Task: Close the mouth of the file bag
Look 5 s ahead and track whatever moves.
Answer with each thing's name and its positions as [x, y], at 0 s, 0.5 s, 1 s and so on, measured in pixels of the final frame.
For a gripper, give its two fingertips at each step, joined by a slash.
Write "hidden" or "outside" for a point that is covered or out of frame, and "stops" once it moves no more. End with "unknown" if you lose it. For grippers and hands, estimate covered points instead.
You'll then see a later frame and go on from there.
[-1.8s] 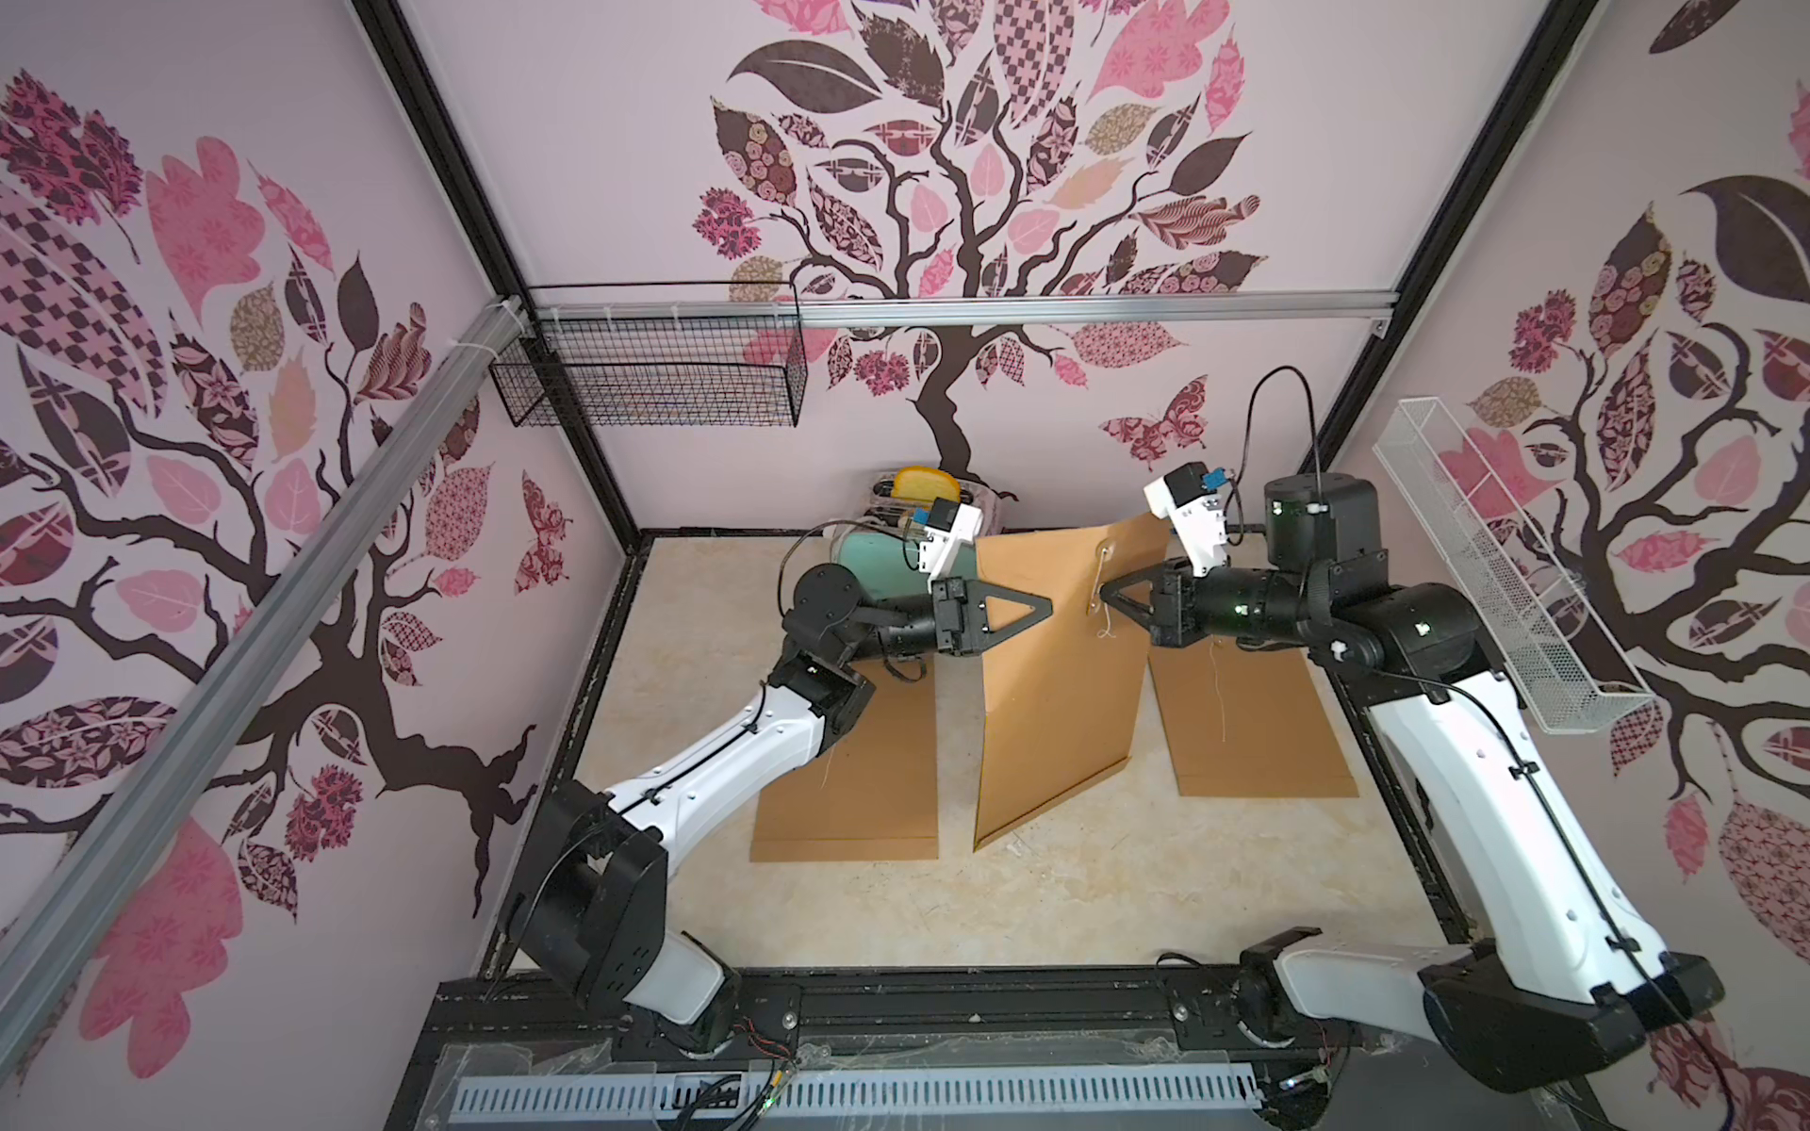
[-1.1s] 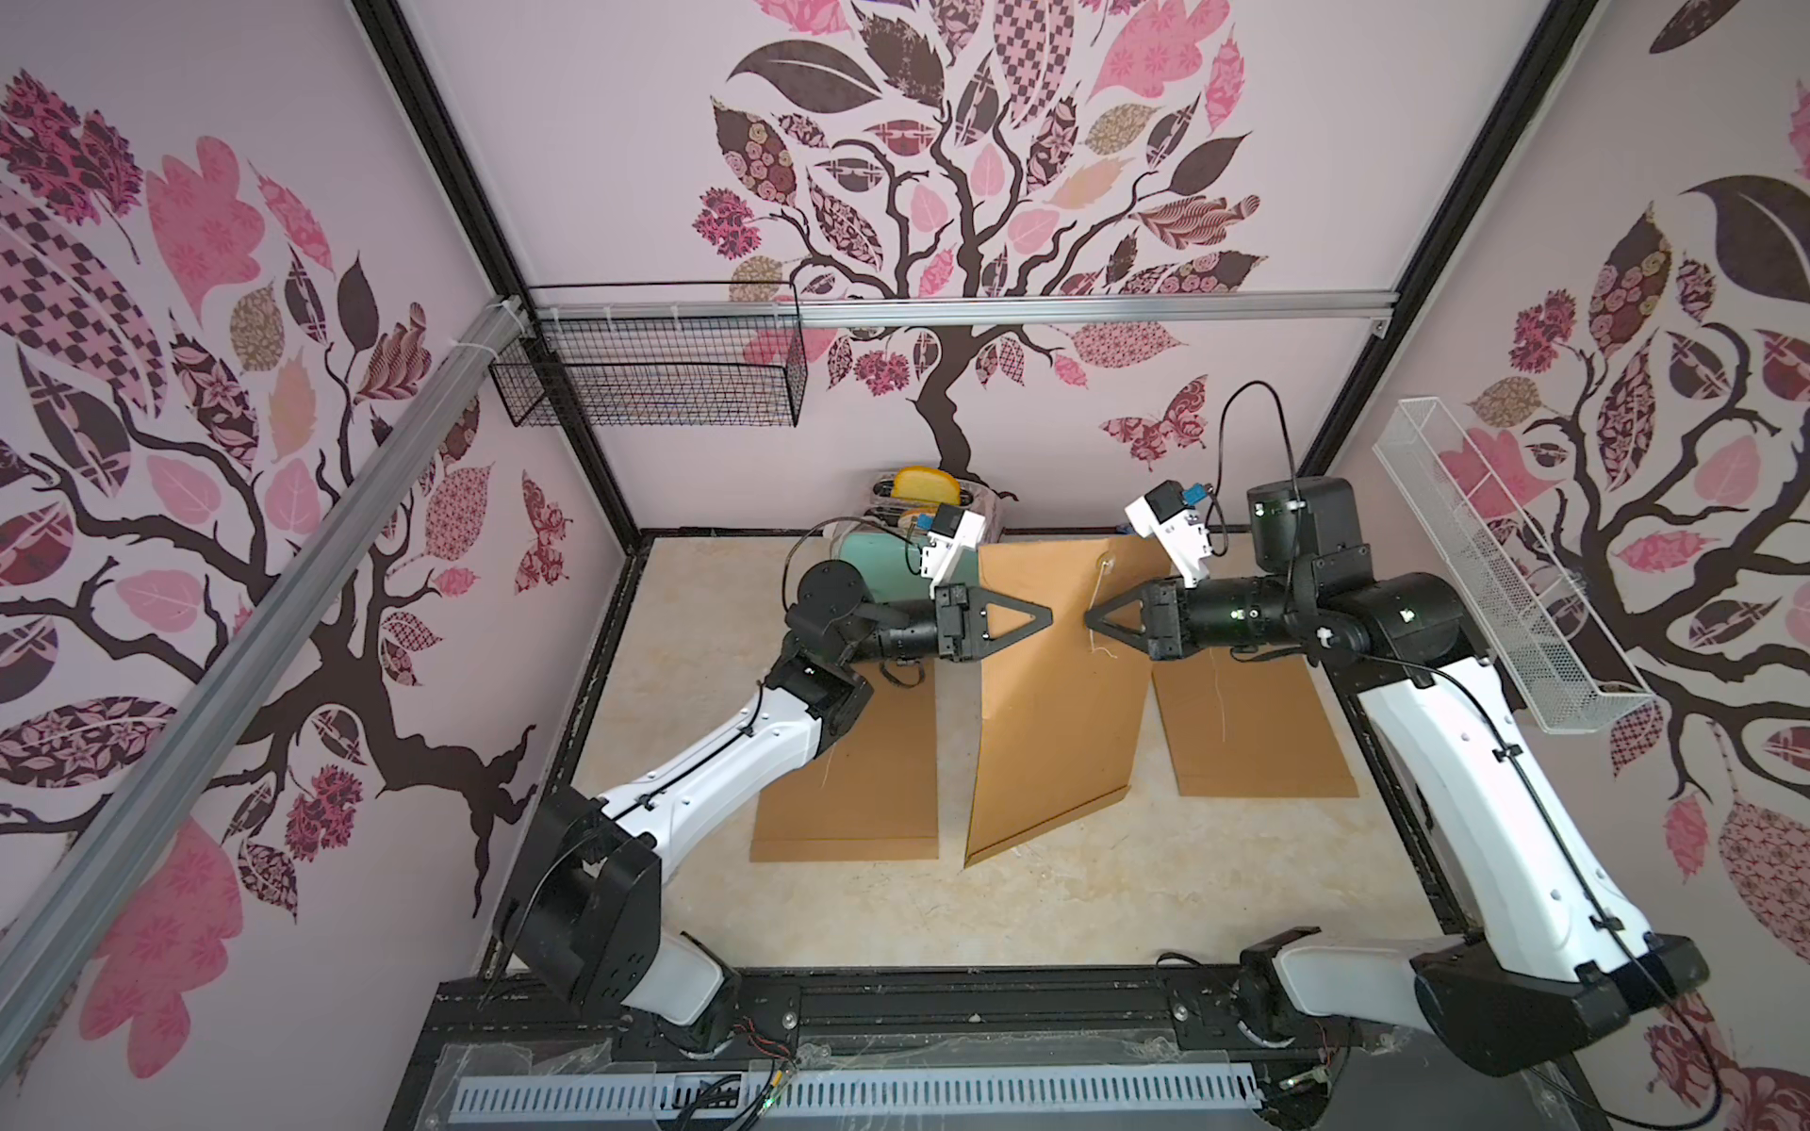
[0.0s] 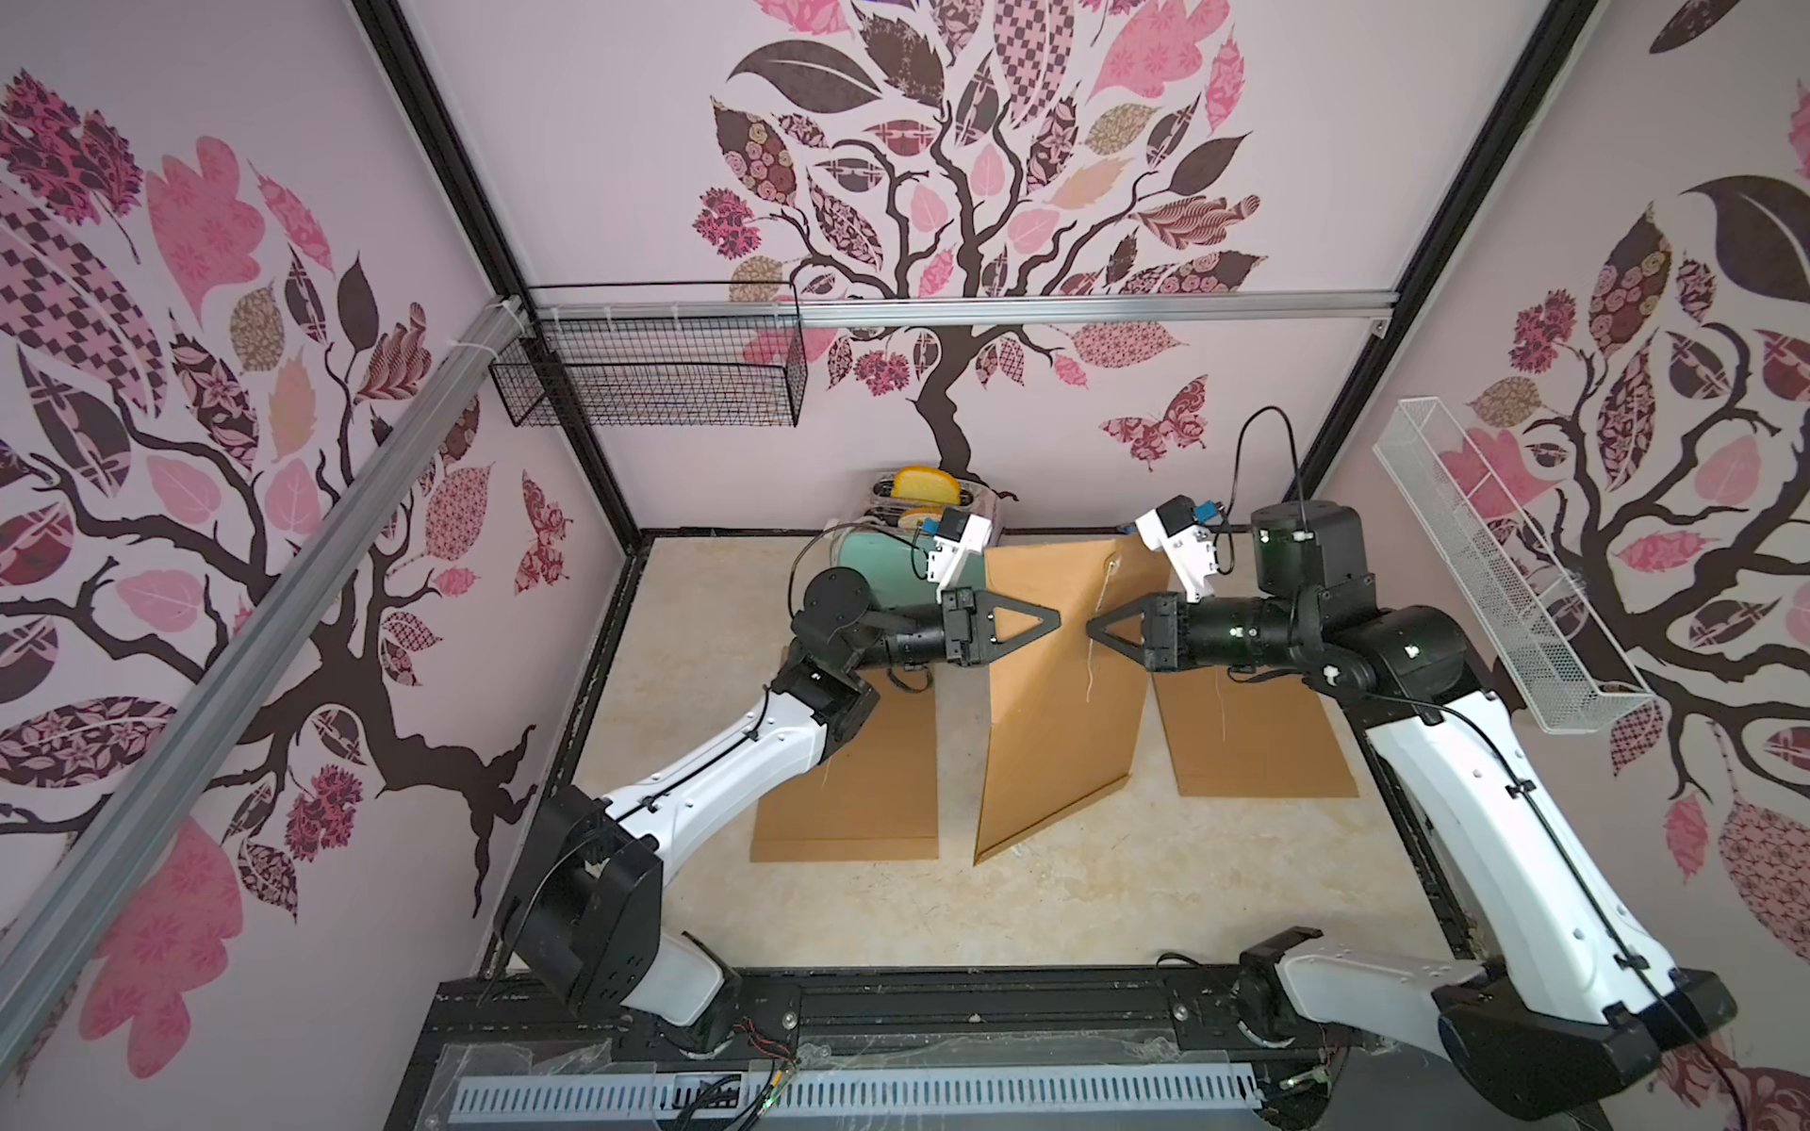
robot's right gripper: [1090, 628]/[1091, 628] [1080, 629]/[1081, 629] [1073, 654]/[1074, 654] [1081, 667]/[1082, 667] [1100, 678]/[1101, 678] [1144, 697]/[1164, 681] [1107, 686]/[1124, 669] [1087, 666]/[1094, 658] [1111, 662]/[1112, 661] [1110, 678]/[1111, 677] [1115, 711]/[1126, 701]

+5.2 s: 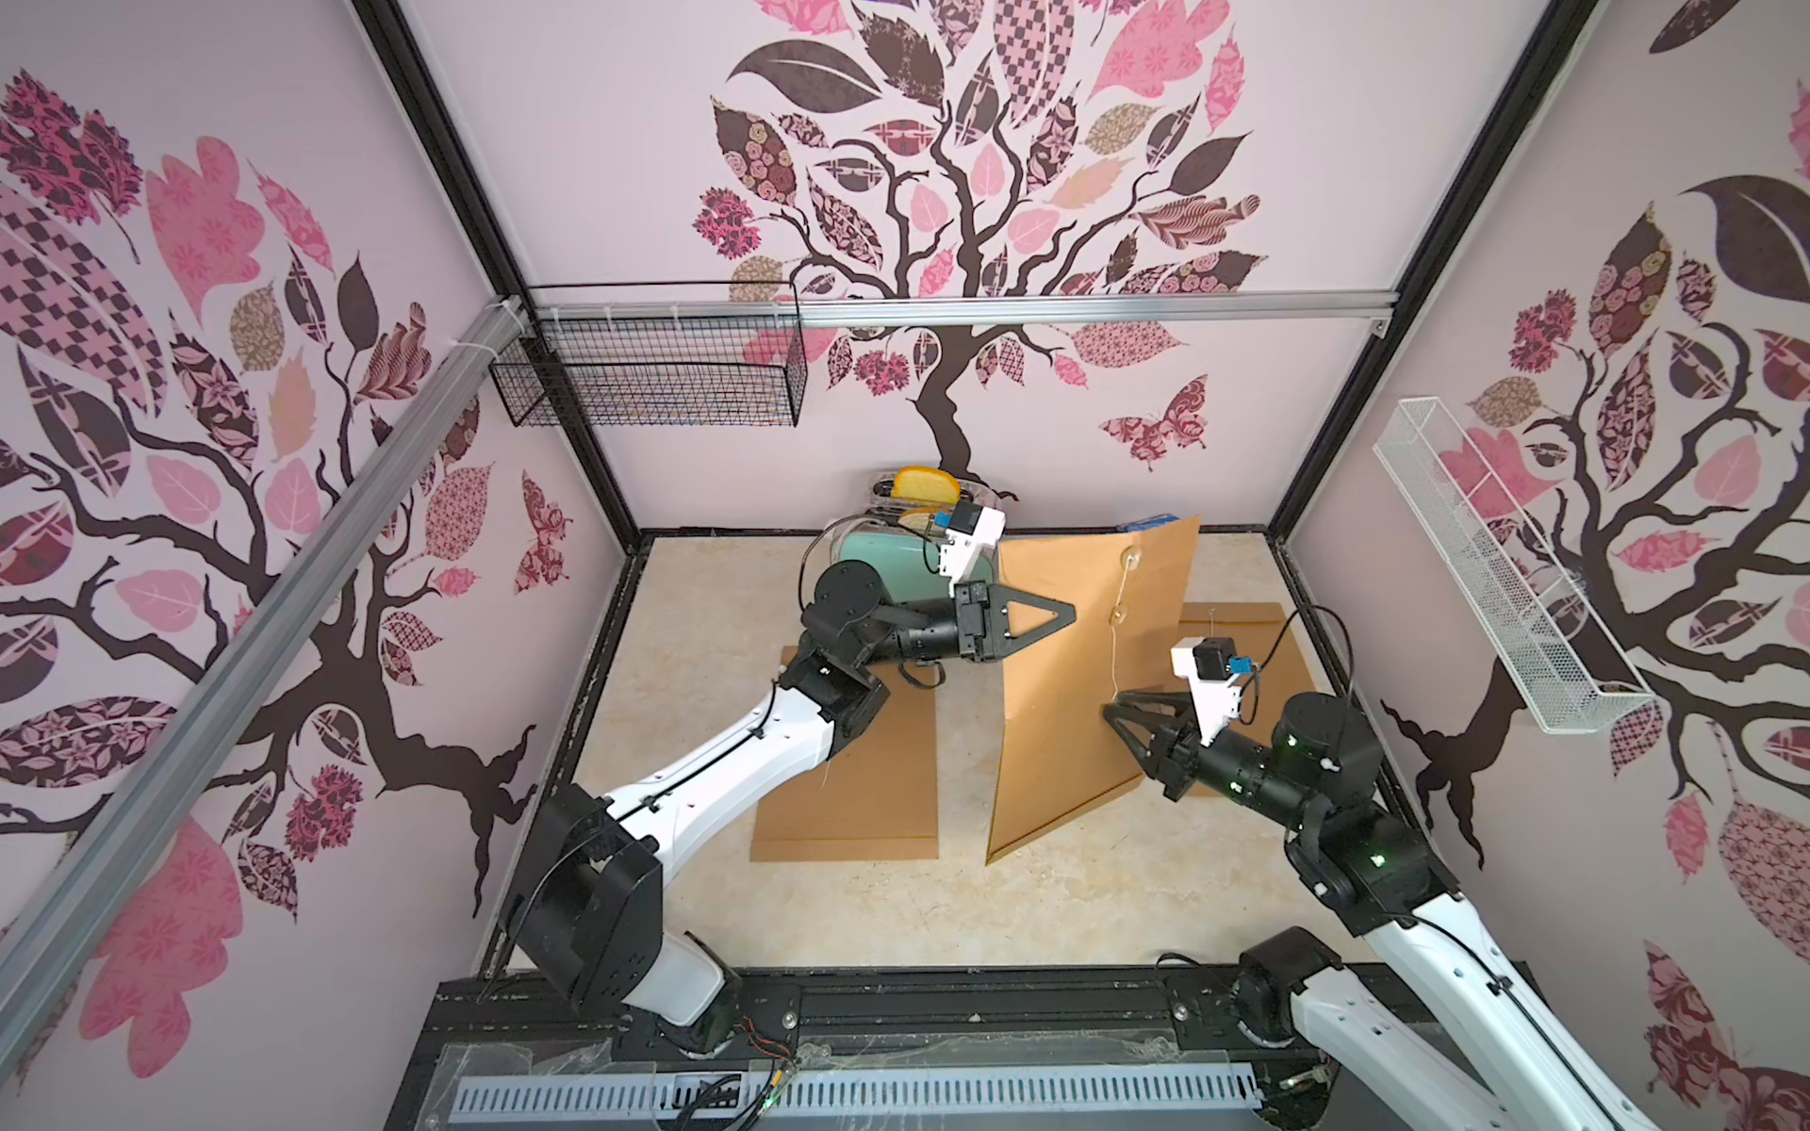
robot's right gripper: [1105, 710]/[1119, 698] [1097, 685]/[1111, 676] [1101, 677]/[1102, 677] [1121, 638]/[1121, 638] [1145, 597]/[1146, 597] [1158, 577]/[1159, 577] [1160, 576]/[1160, 576] [1152, 557]/[1152, 557] [1126, 554]/[1126, 554] [1079, 609]/[1080, 609] [1087, 680]/[1088, 680]

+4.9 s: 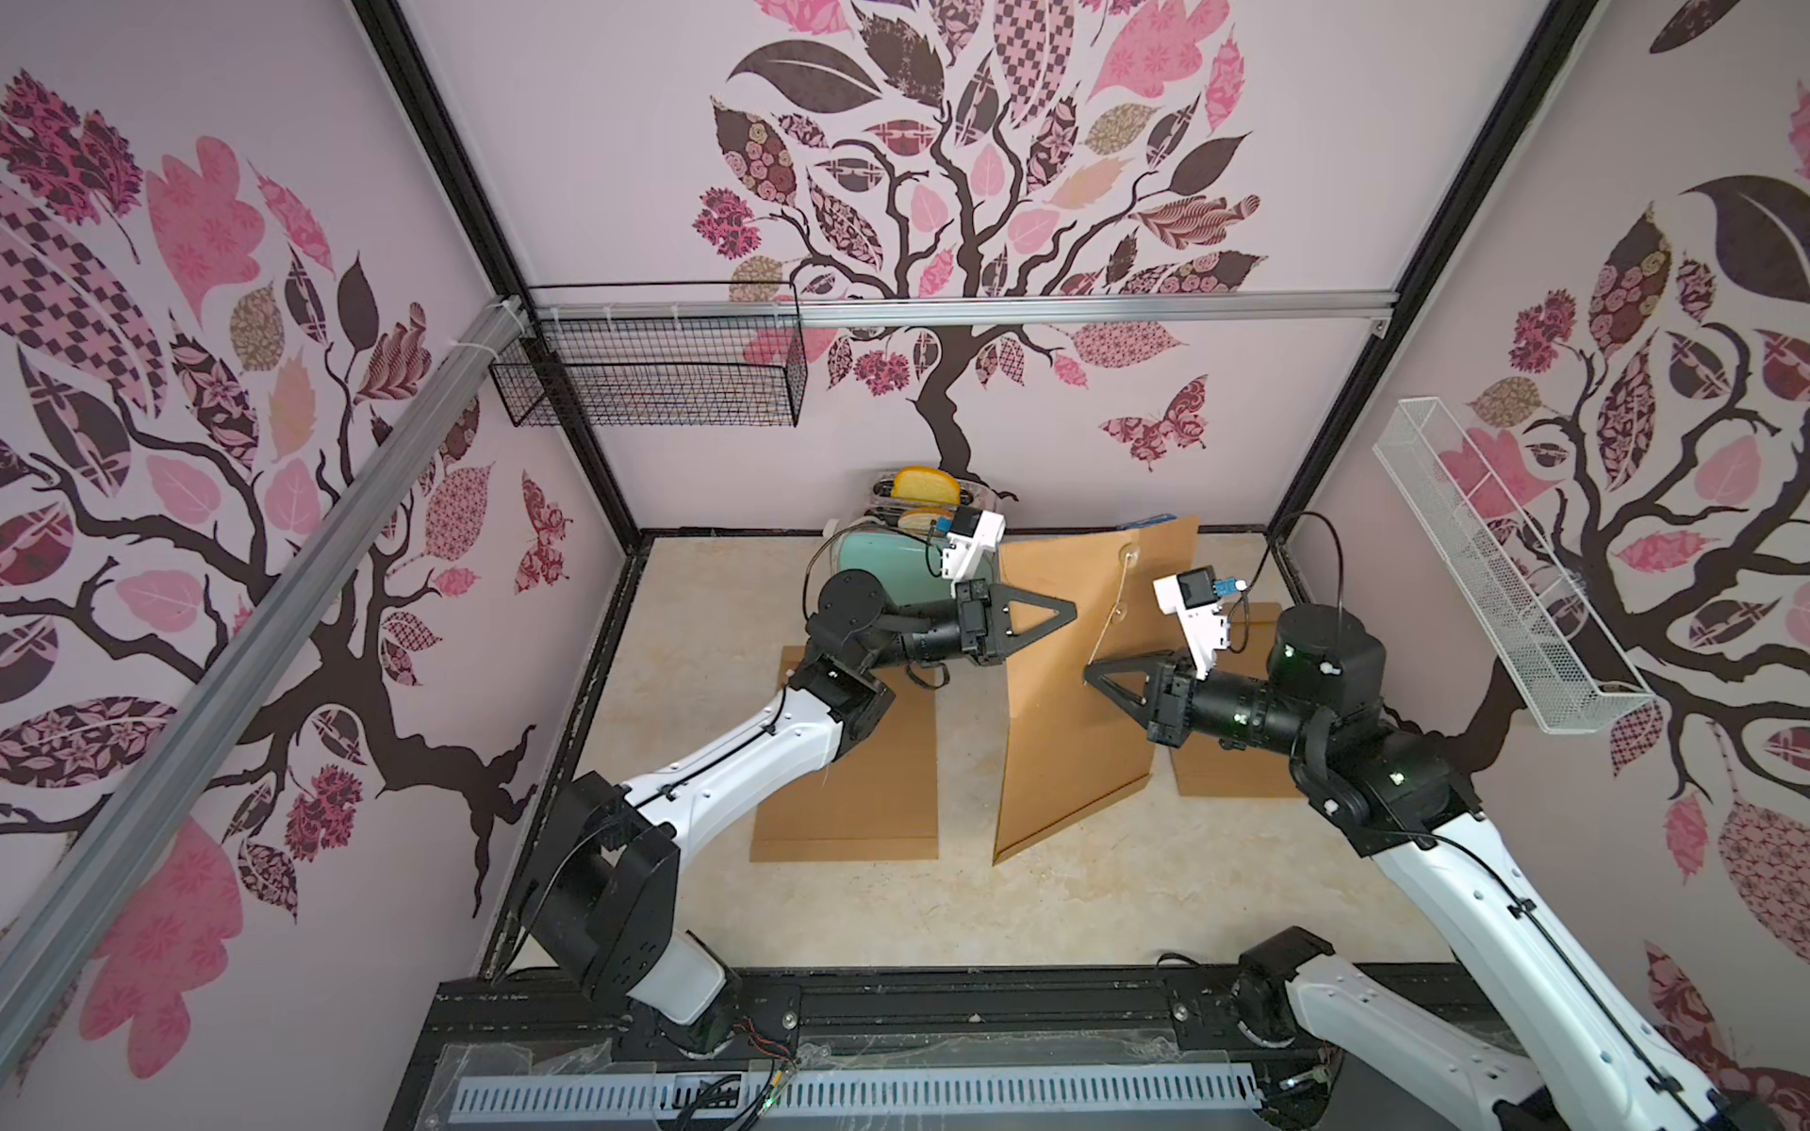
brown paper file bag with string: [1089, 679] [1086, 679] [1098, 688] [1077, 721] [1055, 762] [1048, 789] stops
robot's left gripper: [1074, 613]/[1074, 613] [1076, 613]/[1076, 613] [1076, 617]/[1076, 617] [1066, 631]/[1066, 631] [1018, 674]/[1018, 674] [980, 709]/[1019, 691] [943, 707]/[998, 696] [979, 682]/[1030, 671] [1022, 661]/[1067, 649] [1104, 673]/[1148, 657] [1161, 701]/[1203, 679]
robot's right gripper: [1086, 672]/[1087, 672] [1101, 678]/[1101, 678] [1150, 627]/[1151, 627] [1170, 646]/[1174, 646] [1141, 674]/[1183, 683] [1112, 711]/[1153, 725] [1106, 718]/[1147, 732] [1177, 637]/[1219, 659] [1193, 643]/[1236, 667] [1254, 646]/[1302, 670] [1277, 660]/[1323, 672]

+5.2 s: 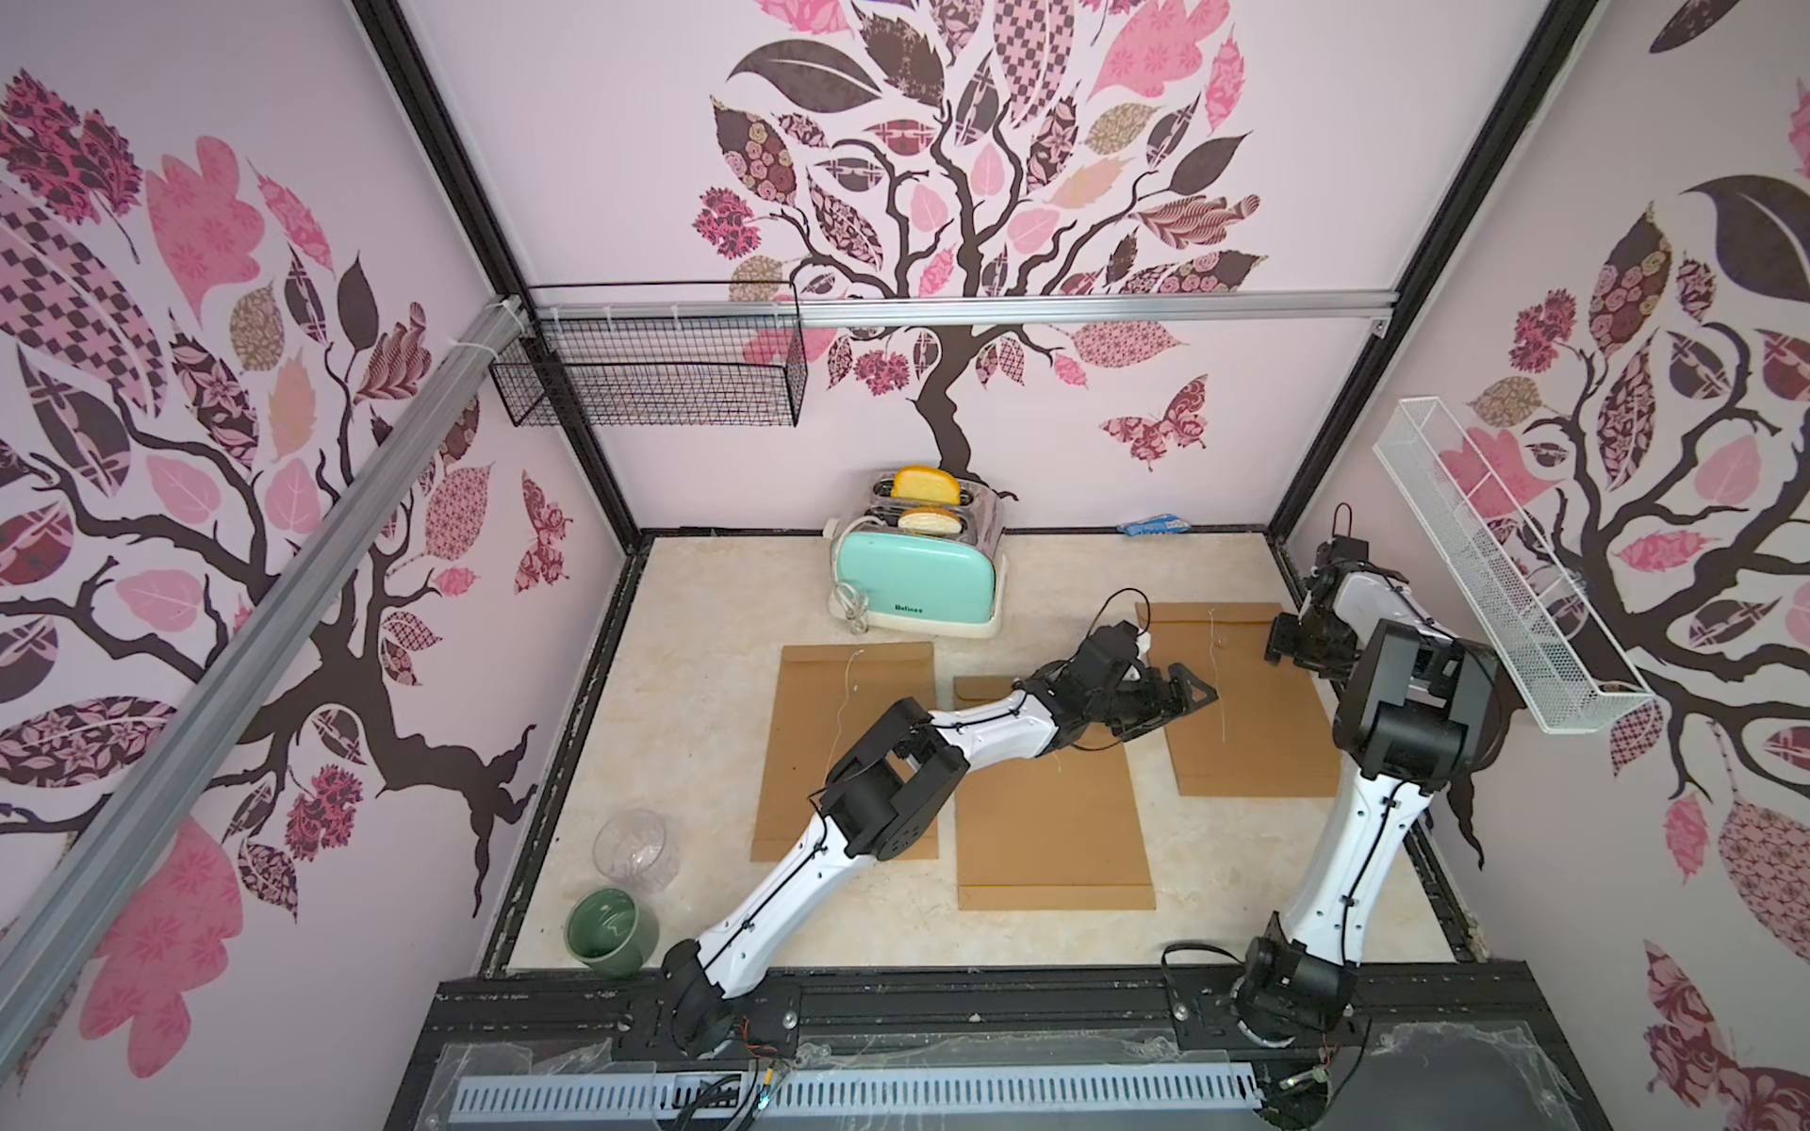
brown paper file bag with string: [1239, 701] [1225, 701] [1222, 704] [1219, 704] [1208, 687] [1132, 700] [1094, 684] [1072, 685] [1074, 672] [1081, 661] [1089, 648]
robot's left gripper: [1167, 711]/[1208, 689] [1142, 716]/[1183, 690] [1141, 714]/[1166, 700] [1161, 717]/[1161, 717] [1167, 666]/[1167, 666] [1076, 701]/[1076, 701] [1012, 733]/[1012, 733] [995, 720]/[995, 720] [994, 719]/[994, 719] [991, 719]/[991, 719] [914, 640]/[942, 657]
robot's right gripper: [1277, 661]/[1321, 673] [1263, 665]/[1296, 677] [1255, 667]/[1287, 681] [1255, 664]/[1287, 678] [1268, 610]/[1308, 637] [1253, 537]/[1277, 576] [1181, 529]/[1186, 555] [1142, 545]/[1138, 555] [1144, 536]/[1141, 540] [1149, 536]/[1149, 536] [1160, 528]/[1160, 528]

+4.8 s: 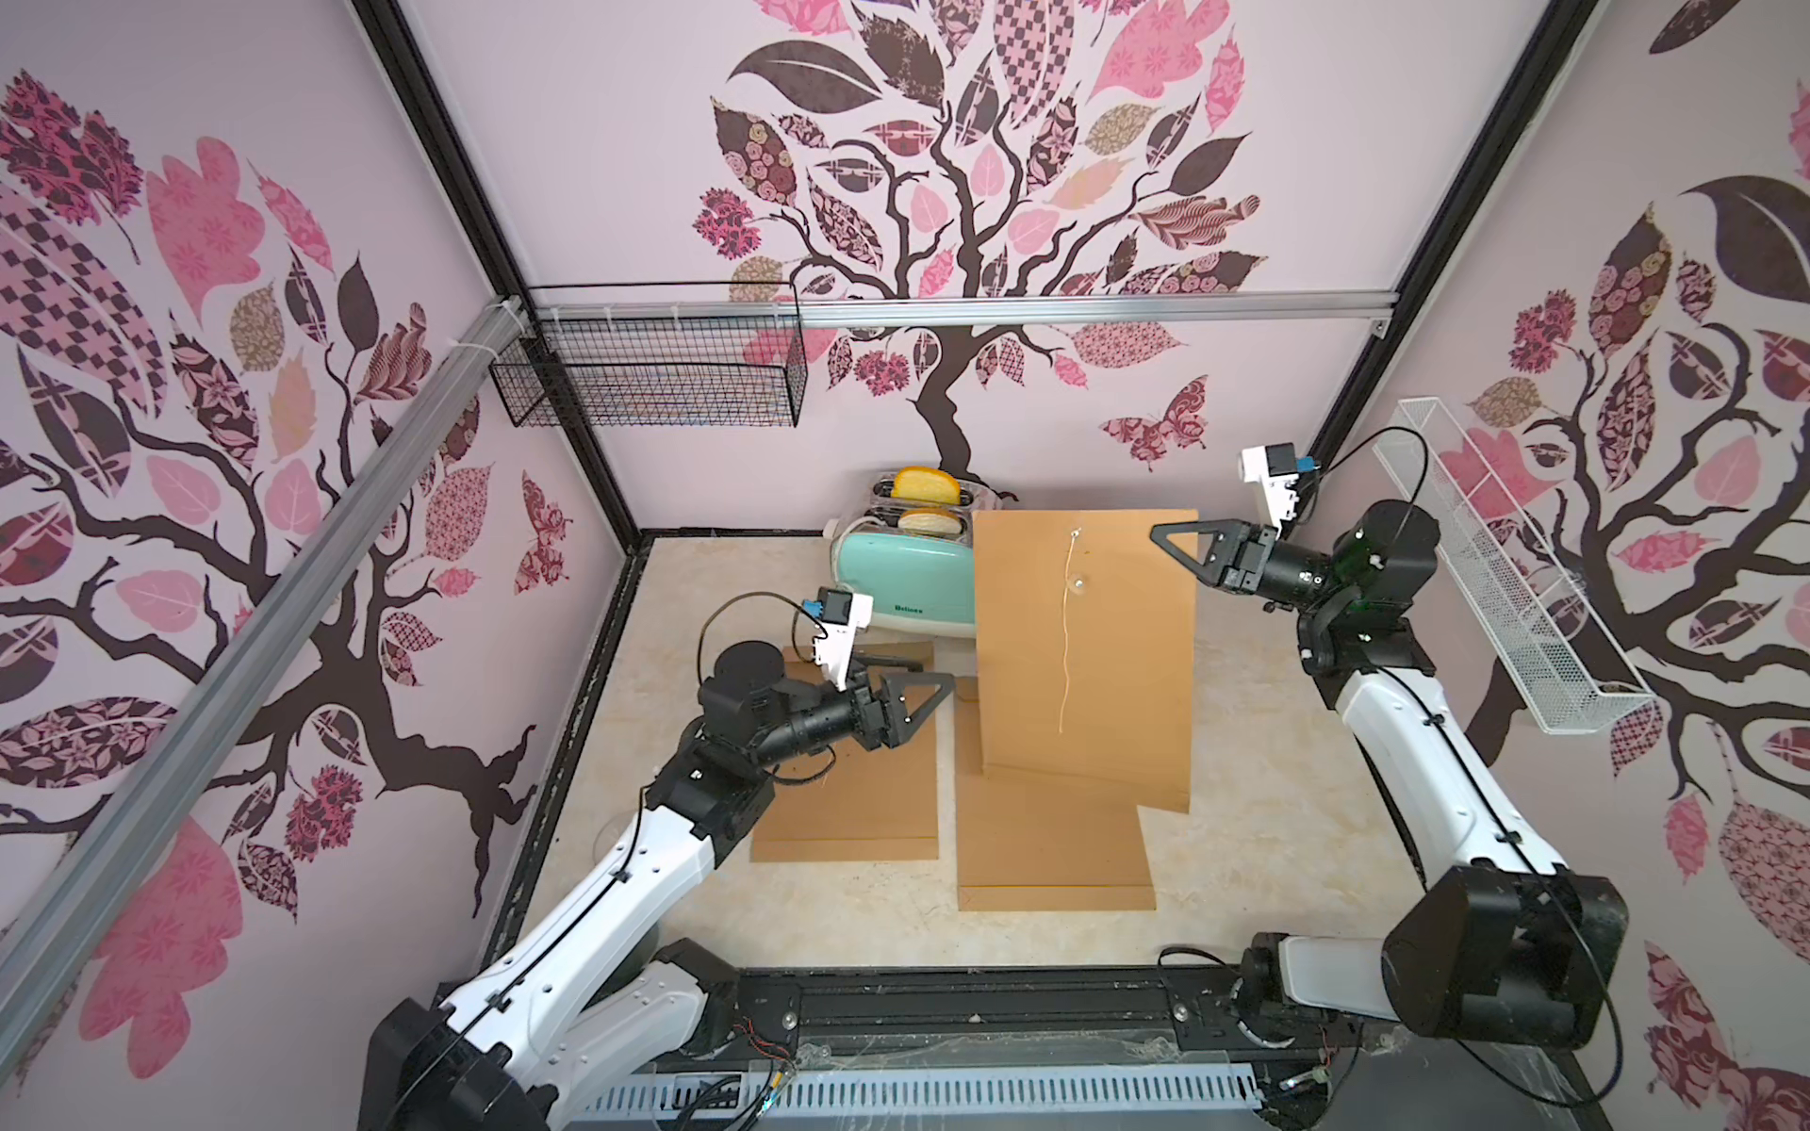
brown paper file bag with string: [1086, 653] [1095, 639] [1100, 619] [1075, 636] [1060, 664] [1062, 677] [1060, 689] [1046, 676] [1034, 649] stops
robot's left gripper: [927, 669]/[954, 683] [914, 607]/[938, 631] [949, 564]/[963, 592] [992, 589]/[992, 607] [989, 603]/[989, 616] [991, 609]/[991, 618] [991, 614]/[991, 614] [988, 595]/[988, 595] [990, 592]/[990, 592] [1006, 600]/[1006, 600] [1007, 601]/[1007, 601]
robot's right gripper: [1153, 531]/[1153, 531] [1174, 515]/[1174, 515] [1189, 508]/[1189, 508] [1172, 511]/[1171, 511] [1160, 518]/[1159, 518] [1157, 535]/[1156, 535] [1153, 542]/[1153, 541] [1148, 546]/[1156, 546] [1124, 561]/[1141, 557] [1052, 581]/[1071, 574] [1036, 576]/[1052, 569]

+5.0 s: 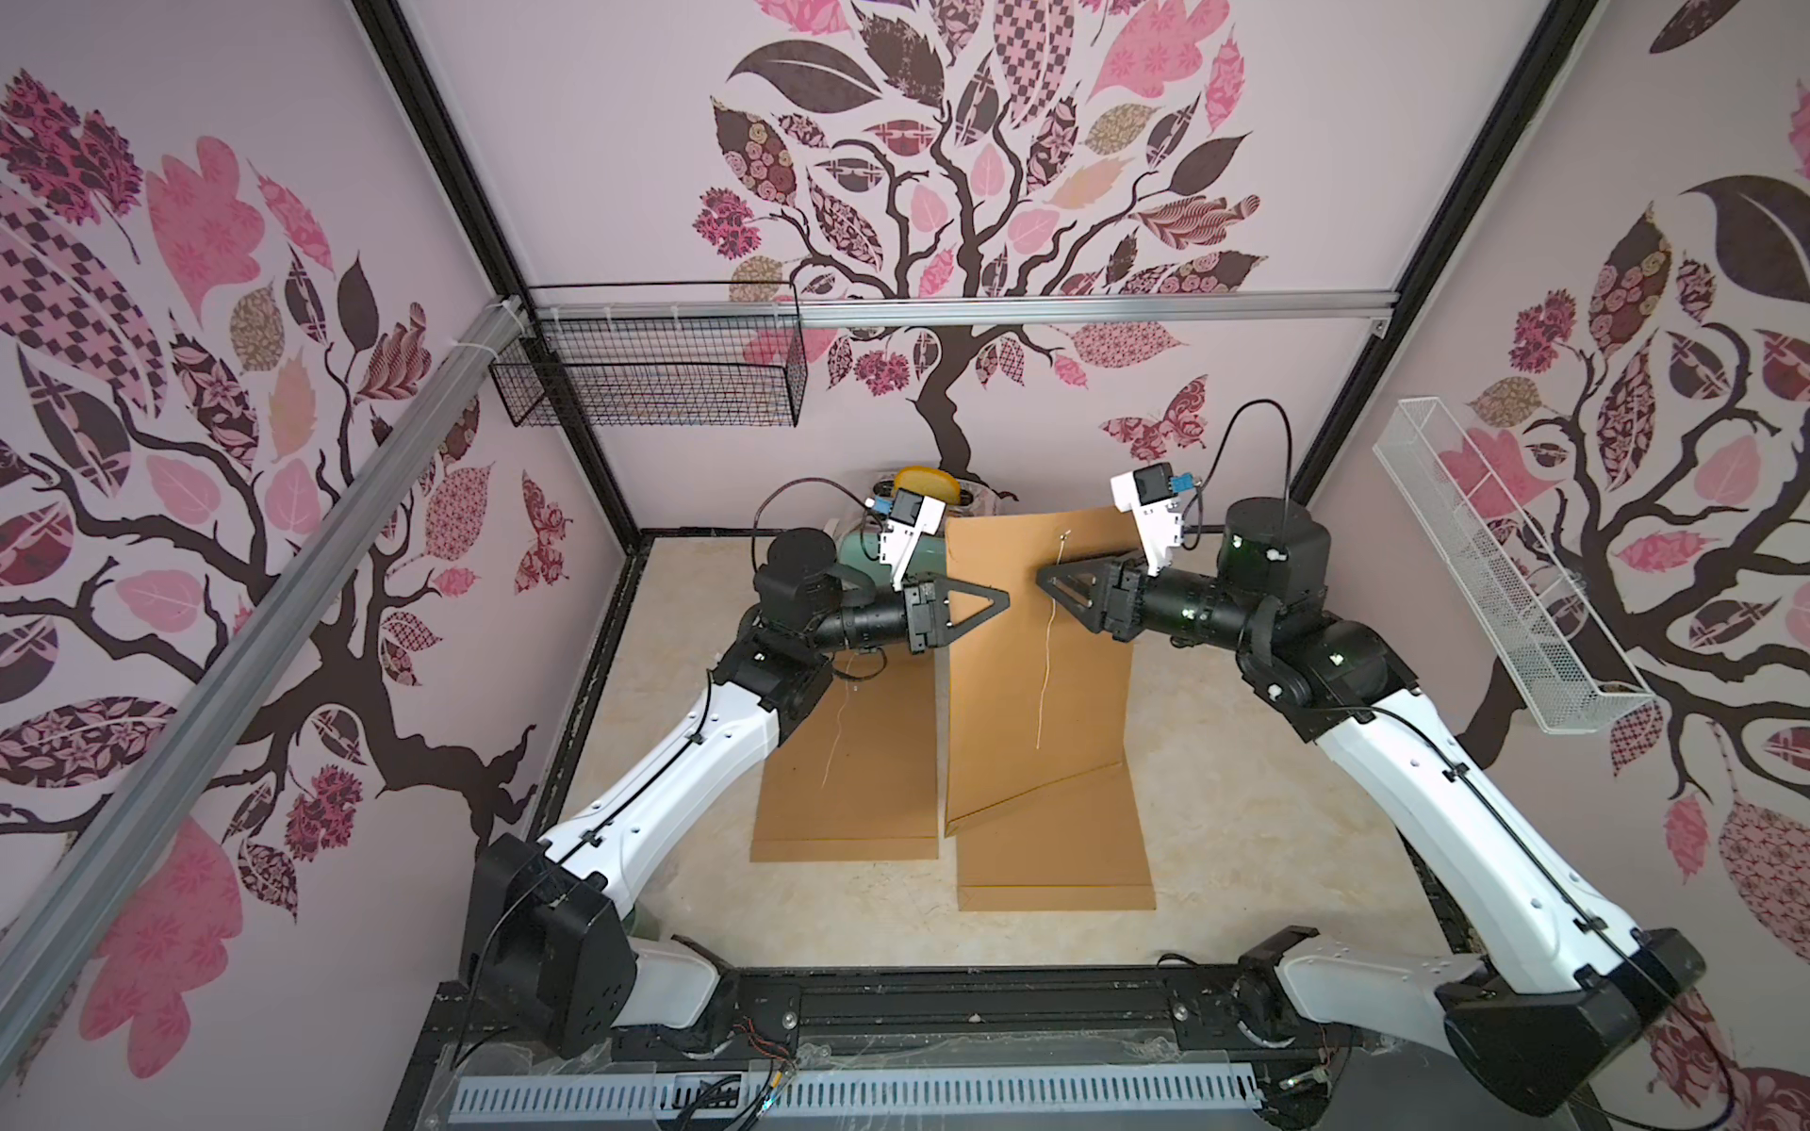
robot's right gripper: [1036, 576]/[1052, 569] [1023, 592]/[1033, 588] [1026, 611]/[1029, 610] [1037, 624]/[1037, 624] [1041, 628]/[1041, 628] [1041, 635]/[1041, 634] [1034, 638]/[1034, 638] [1036, 635]/[1036, 635] [1060, 634]/[1061, 634] [1072, 633]/[1073, 632] [1053, 629]/[1054, 628]

